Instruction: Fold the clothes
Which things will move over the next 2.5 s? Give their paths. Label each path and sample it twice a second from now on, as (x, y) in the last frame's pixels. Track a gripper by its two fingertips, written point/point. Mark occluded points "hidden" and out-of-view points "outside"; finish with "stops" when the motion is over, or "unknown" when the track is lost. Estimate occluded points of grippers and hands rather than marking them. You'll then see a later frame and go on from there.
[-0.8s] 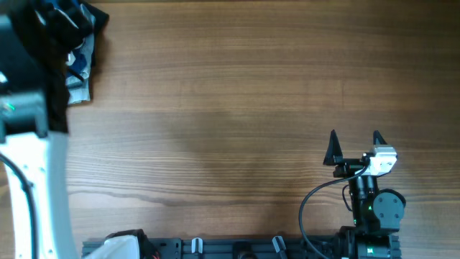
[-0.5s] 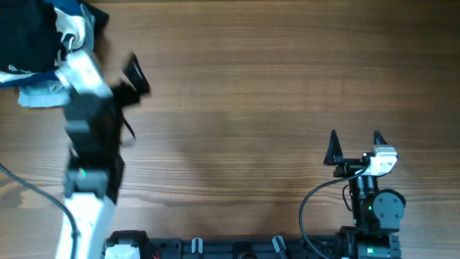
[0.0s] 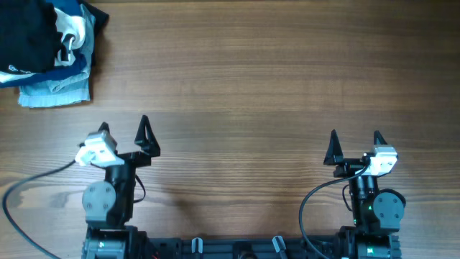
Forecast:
robot's left gripper: (107, 122)/(145, 116) (107, 136)/(144, 130) (106, 141)/(142, 133) stops

